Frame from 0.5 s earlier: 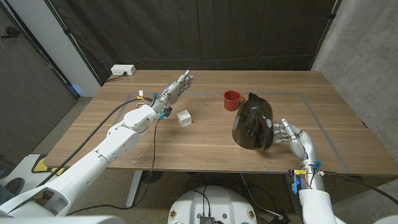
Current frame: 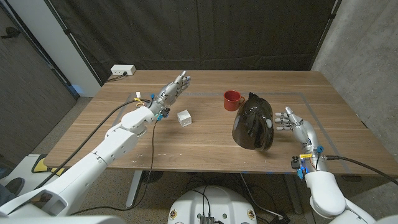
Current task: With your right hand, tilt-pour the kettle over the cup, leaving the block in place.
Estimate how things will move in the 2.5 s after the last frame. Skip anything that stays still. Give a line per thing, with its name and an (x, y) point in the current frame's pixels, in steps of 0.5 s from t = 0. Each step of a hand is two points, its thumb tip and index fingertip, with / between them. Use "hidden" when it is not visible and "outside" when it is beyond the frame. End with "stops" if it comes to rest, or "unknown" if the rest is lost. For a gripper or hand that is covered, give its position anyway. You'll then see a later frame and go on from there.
left robot hand: (185, 71)/(190, 77) (180, 73)/(185, 79) (175, 74)/(181, 80) (174, 73)/(180, 79) (172, 72)/(179, 78) (171, 72)/(178, 77)
right robot hand: (287, 108)/(275, 114) (287, 95)/(274, 102) (283, 86)/(270, 93) (278, 80)/(265, 88) (273, 74)/(261, 82) (268, 68)/(256, 76)

